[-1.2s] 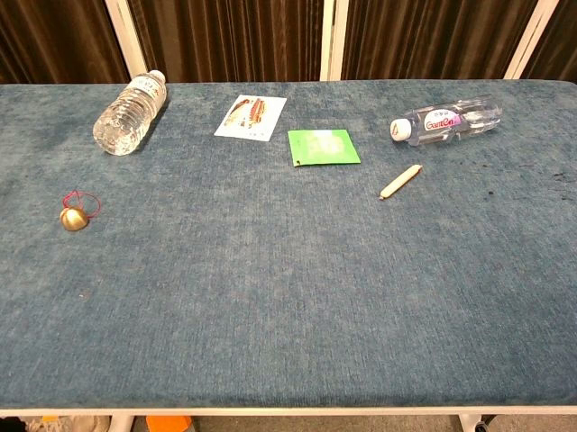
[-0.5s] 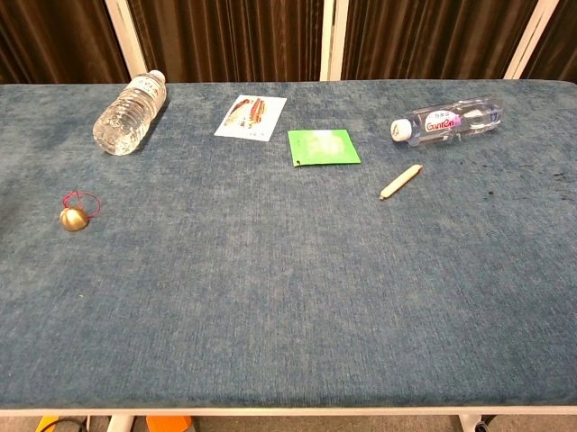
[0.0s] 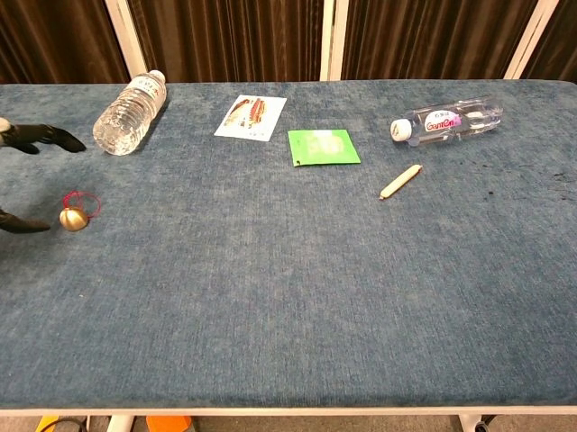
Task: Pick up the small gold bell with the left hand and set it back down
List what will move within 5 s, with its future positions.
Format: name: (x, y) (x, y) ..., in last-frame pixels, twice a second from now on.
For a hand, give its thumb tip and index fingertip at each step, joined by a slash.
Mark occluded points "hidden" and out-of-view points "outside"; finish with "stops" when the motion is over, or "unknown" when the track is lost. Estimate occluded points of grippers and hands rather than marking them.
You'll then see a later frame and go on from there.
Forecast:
small gold bell with red string: (74, 218) (74, 218) (74, 218) (74, 218) (74, 218) (74, 216) (49, 178) (10, 129) (20, 127) (17, 129) (53, 160)
left robot hand: (49, 226)/(78, 150) (63, 226)/(89, 182) (63, 214)/(75, 198) (64, 211)/(72, 203) (65, 208)/(70, 203) (67, 207)/(68, 202) (41, 167)/(41, 162) (0, 116)/(0, 111) (4, 116)/(4, 110) (7, 118)/(5, 112) (43, 151)/(42, 144)

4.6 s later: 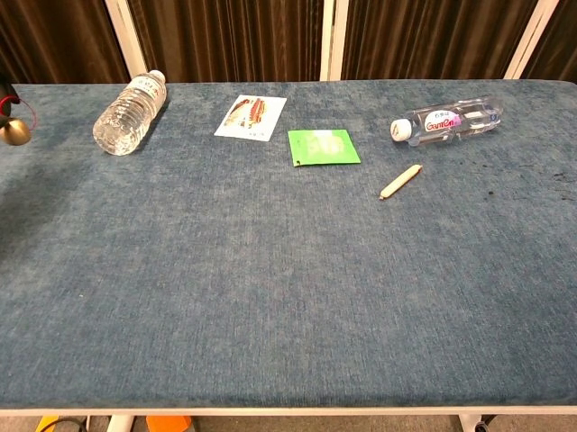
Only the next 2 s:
small gold bell with red string: (15, 131) (62, 167) (86, 200) (87, 207) (87, 207)
left robot hand: (7, 120)/(5, 113) (51, 158)/(51, 151) (80, 191)/(79, 185) (80, 199)/(80, 193) (59, 212)/(69, 150)

